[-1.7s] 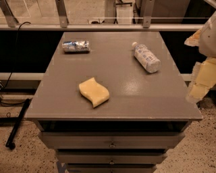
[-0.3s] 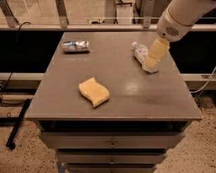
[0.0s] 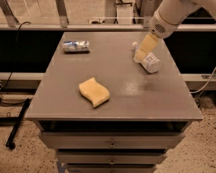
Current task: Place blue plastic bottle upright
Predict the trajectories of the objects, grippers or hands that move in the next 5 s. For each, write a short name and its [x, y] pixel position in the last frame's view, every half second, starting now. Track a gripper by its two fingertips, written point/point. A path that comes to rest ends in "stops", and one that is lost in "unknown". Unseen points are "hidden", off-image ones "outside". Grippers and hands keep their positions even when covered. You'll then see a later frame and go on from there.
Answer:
clear plastic bottle with blue and white label: [146, 58] [146, 58] [146, 58] [146, 58] [146, 58] [143, 55] [139, 53] [135, 48] [131, 45] [132, 44] [134, 43]
robot gripper with yellow fingers: [136, 61]/[146, 42] [128, 55]/[142, 40] [125, 55]/[144, 42] [128, 57]/[147, 45] [131, 59]/[149, 49] [128, 55]/[143, 47] [125, 51]/[137, 45] [120, 47]/[130, 39] [115, 43]/[124, 35] [120, 41]/[127, 31] [124, 40]/[130, 28]

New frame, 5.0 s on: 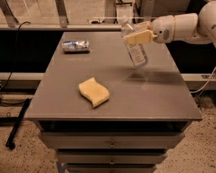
clear plastic bottle with blue and white label: [134, 43] [137, 43] [138, 44] [139, 45] [137, 50] [137, 53] [136, 54] [137, 53] [138, 53] [140, 53] [142, 53]
robot gripper with yellow fingers: [124, 40]/[130, 28] [129, 40]/[135, 29] [132, 42]/[138, 30] [133, 45]/[138, 32] [132, 49]/[137, 36] [132, 52]/[137, 39] [131, 52]/[137, 40] [130, 54]/[136, 39] [135, 60]/[140, 38] [143, 65]/[146, 37] [151, 70]/[152, 35]

